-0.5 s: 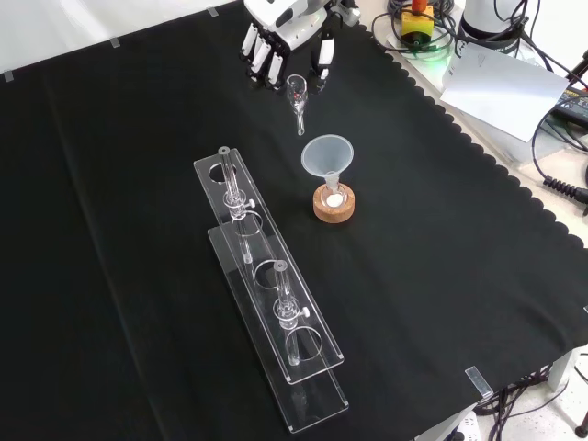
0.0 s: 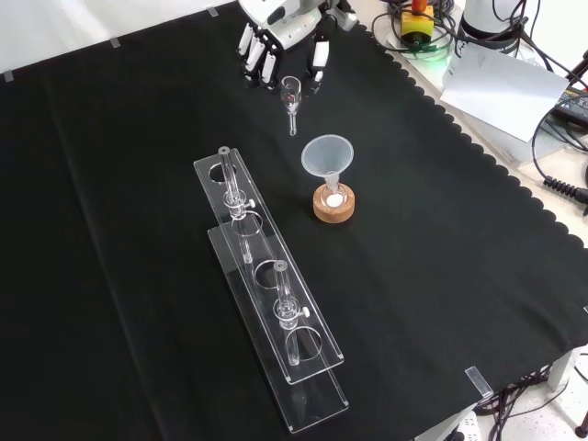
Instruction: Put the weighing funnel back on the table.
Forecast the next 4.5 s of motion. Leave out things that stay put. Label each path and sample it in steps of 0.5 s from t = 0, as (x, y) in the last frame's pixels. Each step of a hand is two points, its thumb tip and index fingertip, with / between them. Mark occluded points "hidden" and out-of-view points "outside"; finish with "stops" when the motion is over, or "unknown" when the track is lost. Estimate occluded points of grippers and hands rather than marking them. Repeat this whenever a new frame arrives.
glass weighing funnel: (291, 101) (281, 109) (271, 117) (265, 130) (259, 144) (253, 158) (253, 160) (254, 162) (254, 161) (250, 165)
five-fingered robot hand: (313, 90)/(272, 89) (301, 99)/(261, 97) (289, 108)/(251, 106) (284, 122)/(245, 120) (278, 136)/(239, 134) (272, 150)/(233, 149) (272, 152)/(234, 151) (273, 154)/(235, 152) (273, 153)/(236, 152) (266, 153)/(221, 153)

